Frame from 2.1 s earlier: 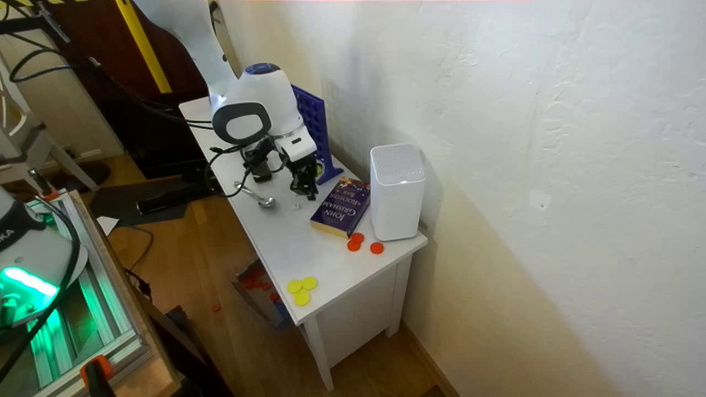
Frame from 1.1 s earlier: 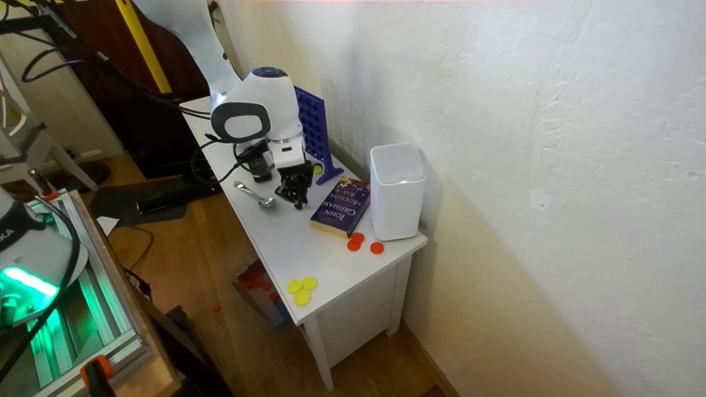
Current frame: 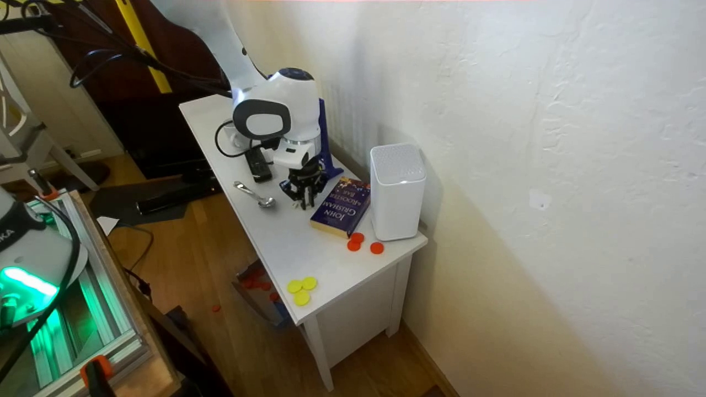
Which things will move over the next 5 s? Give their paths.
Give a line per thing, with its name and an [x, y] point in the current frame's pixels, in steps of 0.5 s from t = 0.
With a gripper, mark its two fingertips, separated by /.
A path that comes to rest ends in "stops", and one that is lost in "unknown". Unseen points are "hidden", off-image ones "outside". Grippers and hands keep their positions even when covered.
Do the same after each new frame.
gripper: [304, 208]/[311, 205] [298, 207]/[316, 202] [298, 205]/[325, 192] [297, 207]/[322, 193] [293, 209]/[318, 195] [290, 209]/[314, 195] [296, 207]/[310, 198] [287, 211]/[288, 211] [287, 210]/[287, 209] [291, 215]/[291, 215] [296, 212]/[296, 212]

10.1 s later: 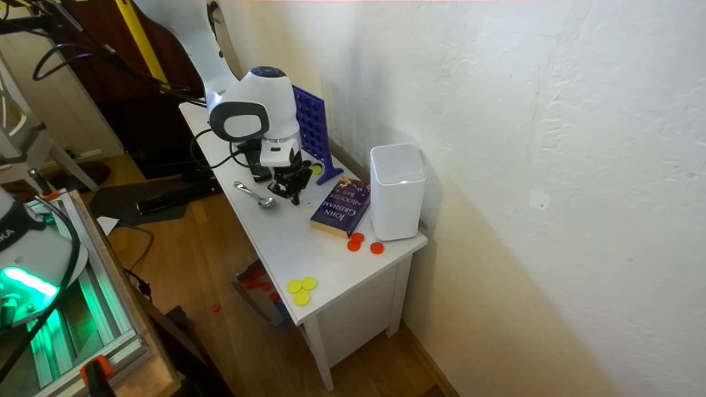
gripper: [295, 203]/[296, 203] [299, 202]/[299, 201] [305, 198]/[305, 198] [306, 199]/[306, 199] [305, 183]/[305, 183] [298, 182]/[298, 182] [299, 185]/[299, 185] [295, 185]/[295, 185] [294, 186]/[294, 186] [296, 188]/[296, 188] [299, 190]/[299, 190]

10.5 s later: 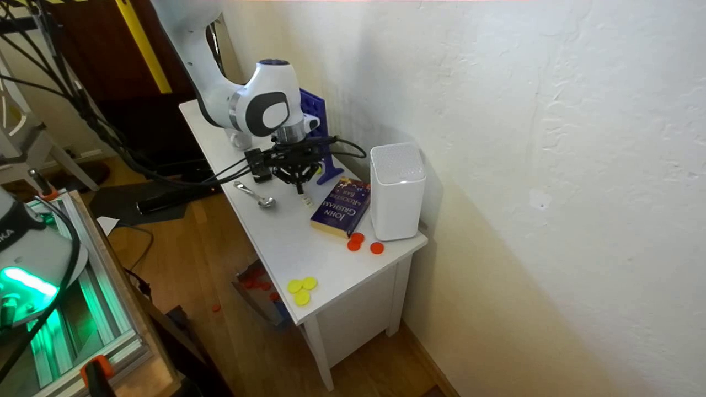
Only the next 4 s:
gripper: [301, 192]/[300, 192] [301, 192]/[301, 192] [301, 193]/[301, 193] [302, 194]/[302, 194] [301, 195]/[301, 195] [300, 196]/[300, 196] [299, 193]/[299, 193] [293, 185]/[293, 185] [293, 164]/[277, 159]

